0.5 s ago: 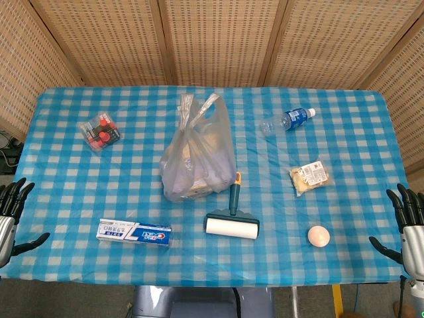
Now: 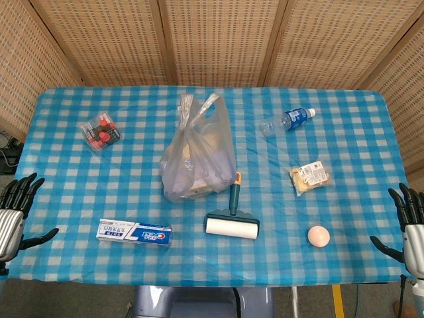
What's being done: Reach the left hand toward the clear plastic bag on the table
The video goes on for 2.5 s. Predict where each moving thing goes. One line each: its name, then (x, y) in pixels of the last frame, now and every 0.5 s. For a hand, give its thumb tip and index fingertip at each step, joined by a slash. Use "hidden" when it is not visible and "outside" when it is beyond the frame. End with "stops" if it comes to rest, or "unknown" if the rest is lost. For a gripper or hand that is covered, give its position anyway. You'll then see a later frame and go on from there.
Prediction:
clear plastic bag with contents: (199, 152) (199, 152) (199, 152) (202, 153) (208, 158) (207, 161)
left robot hand: (58, 230)/(44, 179) (128, 200)/(124, 140) (189, 176)/(180, 123) (225, 172)/(227, 129) (260, 170)/(269, 145) (272, 168)/(256, 161)
right robot hand: (371, 237)/(389, 189) (380, 231)/(401, 184) (386, 227)/(410, 180) (389, 227)/(415, 180) (392, 225)/(419, 178) (392, 225)/(420, 178)

